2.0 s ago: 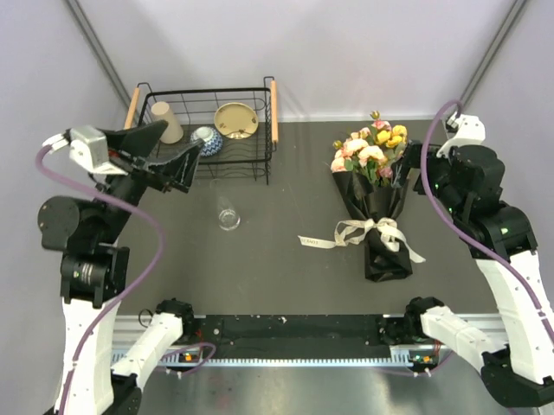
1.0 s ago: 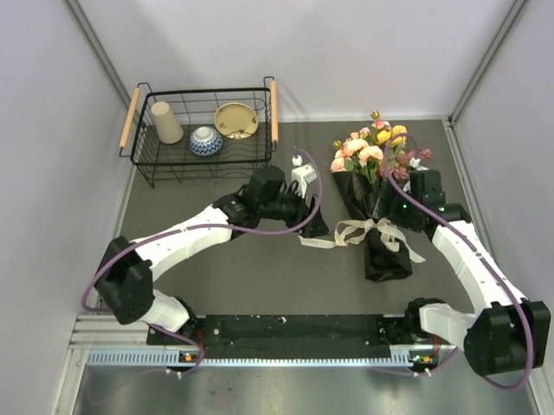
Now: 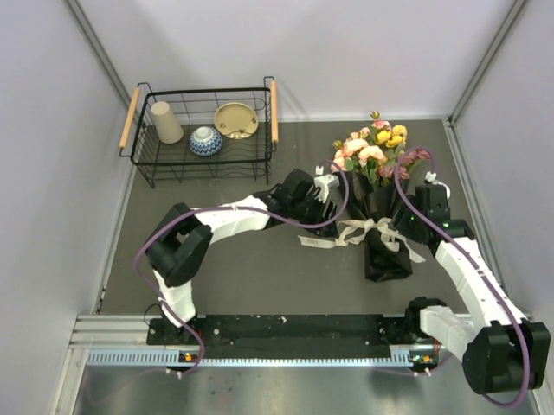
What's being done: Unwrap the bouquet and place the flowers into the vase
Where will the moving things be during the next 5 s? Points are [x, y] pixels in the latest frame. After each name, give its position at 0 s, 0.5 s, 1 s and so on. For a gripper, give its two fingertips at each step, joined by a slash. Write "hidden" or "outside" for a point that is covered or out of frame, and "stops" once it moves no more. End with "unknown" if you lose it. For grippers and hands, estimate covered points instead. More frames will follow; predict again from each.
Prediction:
cream ribbon: [364, 235] [364, 235] [362, 235] [360, 235] [359, 235] [359, 235] [359, 235] [359, 233] [371, 234] [378, 234] [382, 235]
black wrapping paper: [377, 221] [377, 221] [376, 222] [375, 223] [374, 223] [374, 223] [374, 223] [376, 224] [390, 227] stops
robot's left gripper: [327, 229]/[338, 235] [331, 228]/[341, 234] [330, 231]/[340, 236] [330, 233]/[341, 239] [341, 228]/[350, 234] [356, 230]/[365, 237] [336, 237]/[346, 245] [322, 232]/[334, 242] [309, 233]/[319, 239] [327, 233]/[336, 246] [336, 240]/[343, 254]
robot's right gripper: [392, 224]/[404, 230] [387, 235]/[397, 241] [382, 242]/[382, 242] [377, 236]/[380, 238] [376, 227]/[385, 234] [406, 234]/[415, 254] [392, 229]/[395, 246] [407, 226]/[407, 226] [409, 209]/[409, 209] [401, 211]/[401, 211] [398, 211]/[398, 211]

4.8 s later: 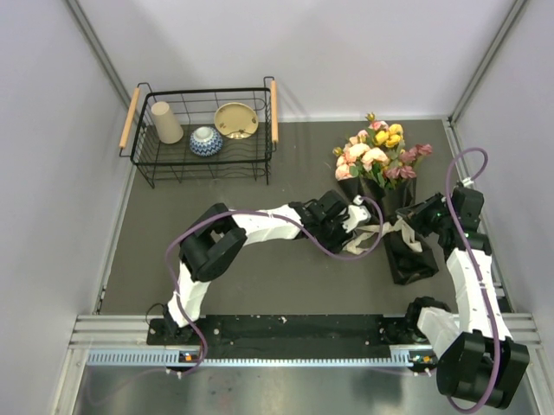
cream ribbon: [381, 235] [383, 235] [381, 234] [373, 222] [362, 222] [365, 220] [368, 213] [365, 214] [370, 217] [364, 234] [358, 242]
black wrapping paper: [392, 227] [392, 227] [391, 227] [386, 222] [369, 222] stops
mauve flower stem: [403, 188] [403, 188] [403, 188] [400, 186] [392, 191] stops
robot's left gripper: [333, 240]/[339, 252] [344, 239]/[347, 245] [337, 228]/[337, 228] [316, 210]/[316, 210] [280, 197]/[280, 197] [269, 199]/[269, 199] [257, 187]/[257, 187] [240, 172]/[240, 172] [247, 175]/[247, 175] [286, 203]/[286, 203] [288, 201]/[307, 216]
robot's right gripper: [398, 212]/[398, 212] [397, 212]/[397, 212] [397, 213]/[397, 213] [408, 204]/[408, 204] [432, 199]/[432, 199] [468, 190]/[468, 190] [495, 164]/[495, 164] [528, 142]/[528, 142] [541, 150]/[541, 150] [495, 207]/[502, 221] [424, 186]/[444, 203]

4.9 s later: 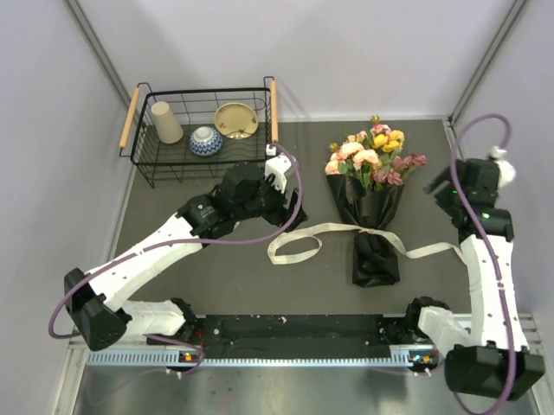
cream ribbon: [358, 242] [358, 242] [360, 243] [360, 244] [360, 244] [360, 244] [360, 244] [361, 244] [362, 245] [372, 244] [380, 239]
robot's left gripper: [286, 201]/[306, 216] [322, 216]/[330, 221] [360, 231]/[363, 232] [362, 245]/[363, 245] [356, 251]/[356, 252] [354, 253]/[355, 253] [354, 253]/[354, 253] stops
robot's right gripper: [432, 186]/[452, 205] [375, 231]/[378, 233] [369, 253]/[371, 255] [368, 242]/[371, 245] [372, 225]/[373, 227] [367, 239]/[367, 239] [372, 232]/[373, 234] [368, 230]/[370, 234] [372, 229]/[372, 229] [391, 231]/[391, 231] [405, 223]/[405, 223]

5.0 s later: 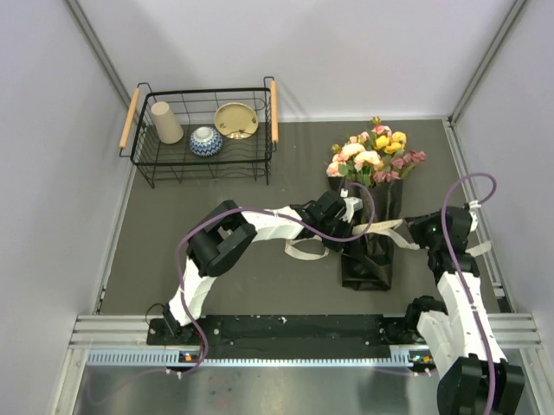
cream ribbon: [381, 239] [393, 219] [404, 200] [444, 200] [477, 189] [461, 147] [393, 129] [281, 181] [212, 207] [207, 246] [216, 270]
robot's left gripper: [350, 253]/[351, 253] [348, 252]/[349, 253] [348, 252]/[349, 252] [348, 252]/[349, 252] [348, 251]/[349, 252] [346, 238]/[350, 240] [310, 211]/[326, 221] [215, 197]/[233, 204] [181, 203]/[200, 208] [159, 207]/[177, 213] [159, 205]/[180, 210]
robot's right gripper: [407, 219]/[407, 219] [425, 189]/[425, 189] [457, 151]/[457, 151] outside outside outside outside [209, 84]/[209, 84] [164, 116]/[164, 116] [157, 166]/[157, 166] [221, 242]/[221, 242]

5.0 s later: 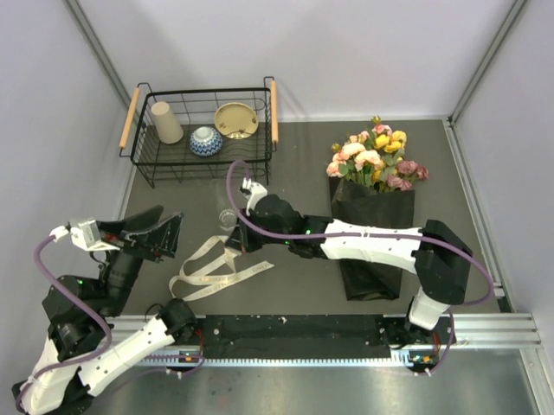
black wrapping paper: [373, 239] [373, 239] [373, 239] [376, 241] [395, 244] [401, 245] [401, 246] [398, 246] [389, 246] [375, 246] [373, 246]
robot's left gripper: [160, 205]/[181, 210] [172, 202]/[195, 206] [205, 196]/[232, 204] [258, 208]/[282, 220] [259, 207]/[282, 220] [261, 207]/[284, 221] [262, 208]/[284, 221] [261, 207]/[284, 220] [261, 207]/[283, 220] [261, 206]/[284, 219] [280, 216]/[301, 231]
robot's right gripper: [224, 244]/[224, 244] [211, 260]/[218, 256] [260, 239]/[278, 234] [349, 233]/[370, 241] [428, 230]/[444, 254] [395, 216]/[415, 234] [388, 219]/[412, 234] [371, 216]/[392, 226] [282, 227]/[301, 226] [320, 199]/[340, 197] [359, 220]/[379, 234]

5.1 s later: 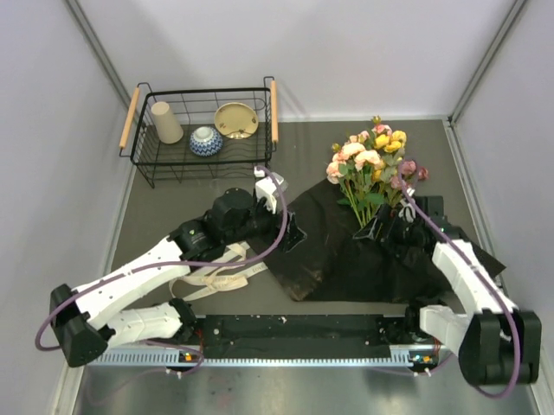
black wrapping paper: [372, 246] [374, 258] [374, 258] [373, 258] [371, 253] stops
peach and yellow flowers: [368, 182] [368, 182] [368, 182] [368, 182] [366, 171] [368, 164] stops
mauve flower stem: [396, 198] [396, 198] [396, 198] [396, 198] [395, 184] [395, 178] [395, 177] [395, 176] [395, 175] [401, 153] [407, 131]
robot's left gripper: [285, 220]/[305, 235] [308, 239]/[325, 249] [305, 242]/[323, 250] [305, 227]/[323, 231] [309, 212]/[326, 216] [312, 207]/[330, 213] [337, 218]/[349, 224] [348, 223]/[357, 227] [352, 219]/[352, 219] [361, 198]/[361, 198] [352, 212]/[352, 212]
robot's right gripper: [354, 237]/[373, 251] [347, 269]/[362, 285] [370, 238]/[390, 250] [366, 234]/[378, 239] [363, 218]/[364, 218] [359, 210]/[378, 216] [364, 261]/[373, 266] [368, 242]/[376, 246] [371, 241]/[380, 246] [375, 214]/[392, 229] [372, 188]/[385, 201]

